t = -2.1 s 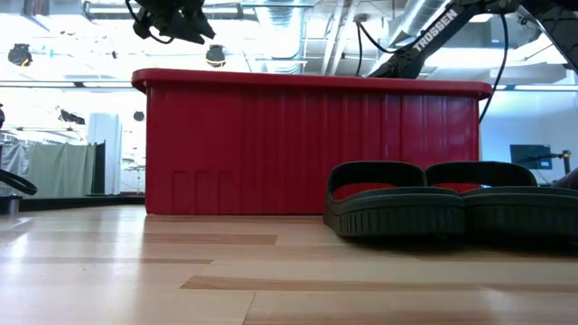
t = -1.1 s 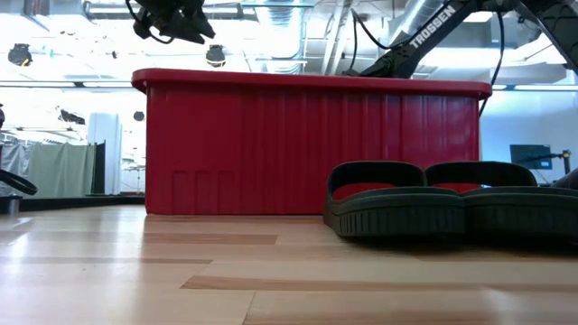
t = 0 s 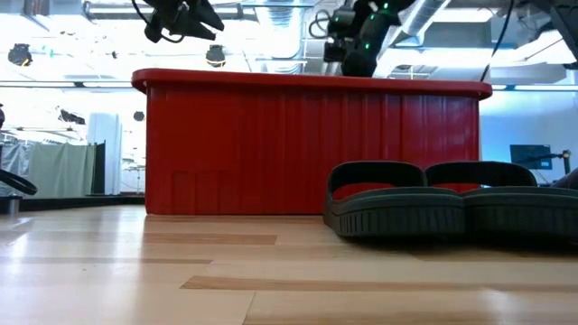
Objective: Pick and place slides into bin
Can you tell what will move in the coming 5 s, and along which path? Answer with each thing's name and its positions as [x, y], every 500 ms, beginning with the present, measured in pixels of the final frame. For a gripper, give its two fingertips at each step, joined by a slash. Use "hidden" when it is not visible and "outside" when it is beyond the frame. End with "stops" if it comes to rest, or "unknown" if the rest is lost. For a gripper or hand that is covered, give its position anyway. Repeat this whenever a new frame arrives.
black slide sandal: [571, 186] [571, 186] [571, 186] [571, 186] [571, 186] [571, 186] [571, 186] [571, 186] [571, 186] [566, 169] [555, 127]
robot's left gripper: [216, 37]/[224, 30] [228, 29]/[233, 17] [230, 22]/[232, 9] [228, 11]/outside [265, 3]/outside [346, 5]/outside [380, 16]/outside [330, 60]/[333, 41] [256, 45]/[250, 29] [217, 13]/[211, 0] [210, 8]/outside
robot's right gripper: [337, 110]/[336, 112] [353, 52]/[351, 57] outside outside outside/[513, 1] outside outside outside outside outside outside

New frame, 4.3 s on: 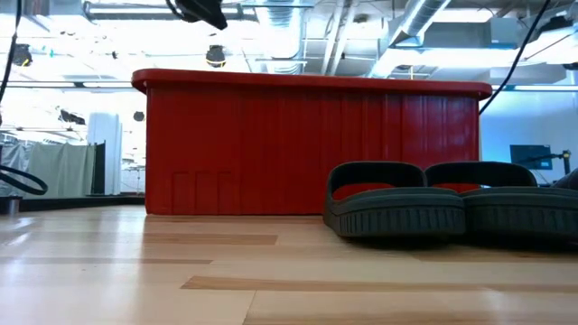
black slide sandal: [571, 186] [560, 144] [549, 101] [517, 68] [404, 72] [291, 75] [234, 115] [215, 179] [210, 186] [205, 194] [202, 199]
robot's left gripper: [224, 26]/[217, 13] [213, 9]/outside [207, 6]/outside [185, 15]/[179, 3] outside outside outside outside outside [151, 47]/[145, 45] [202, 100]/[200, 103]
robot's right gripper: outside outside outside [524, 41]/[524, 40] [369, 55]/[369, 55] [273, 87]/[273, 87] [243, 124]/[243, 124] [236, 129]/[240, 132] [244, 80]/[244, 96] [299, 11]/[296, 27] outside

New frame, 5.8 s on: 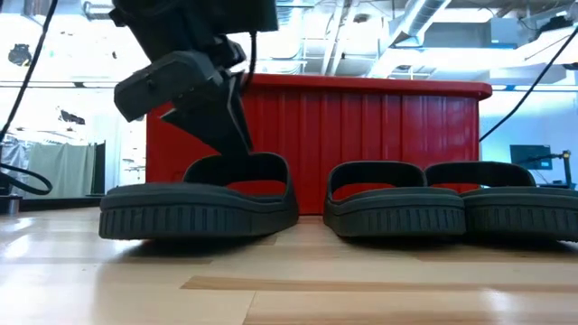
black slide sandal: [202, 199] [202, 197] [226, 136] [262, 47] [272, 14] [235, 45] [225, 81] hidden hidden hidden hidden
robot's left gripper: [248, 149]/[244, 161] [254, 170]/[250, 183] [258, 152]/[258, 152] [278, 42]/[278, 42] outside [245, 59]/[245, 59] [235, 114]/[235, 114] [227, 135]/[227, 135] [225, 144]/[225, 144] stops

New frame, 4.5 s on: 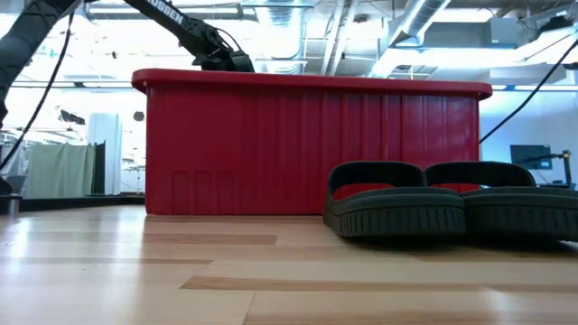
robot's left gripper: [224, 144]/[224, 144] [223, 145]/[222, 147] [214, 148]/[212, 151] [214, 149]/[213, 151] [216, 147]/[216, 148] [215, 140]/[213, 141] [219, 140]/[218, 140] [220, 127]/[219, 128] [234, 95]/[233, 95] outside outside

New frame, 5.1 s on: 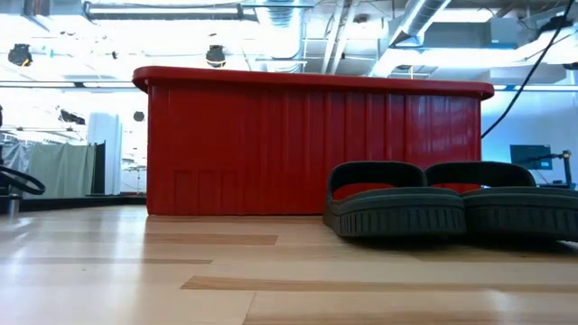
black slide sandal: hidden hidden hidden hidden hidden hidden hidden [527, 76] [451, 62] [335, 53] [274, 70]
robot's left gripper: outside outside outside outside outside outside outside outside [194, 26]/[191, 16] [135, 26]/[126, 16] [80, 8]/outside
robot's right gripper: outside outside outside outside outside outside outside outside [443, 54]/[443, 54] [317, 45]/[317, 45] [255, 78]/[255, 78]

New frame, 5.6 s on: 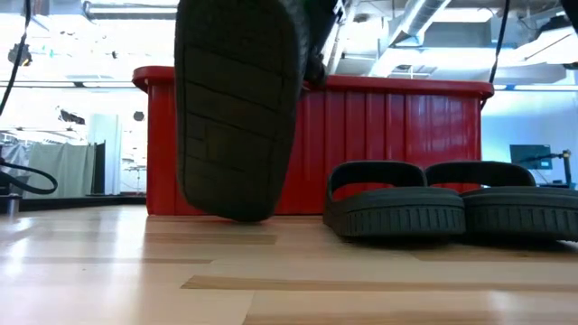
black slide sandal: [239, 101] [200, 157] [169, 202] [169, 202] [169, 202] [169, 202] [188, 163] [235, 90] [289, 11] [266, 30] [274, 56]
robot's left gripper: outside outside outside [142, 82]/[136, 78] [174, 114]/[166, 118] [193, 144]/[184, 155] [210, 151]/[209, 154] [238, 78]/[238, 79] outside [259, 15]/[259, 15] [270, 65]/[270, 65]
robot's right gripper: [242, 141]/[243, 141] [218, 133]/[225, 135] [234, 65]/[236, 88] outside outside outside outside outside outside outside outside

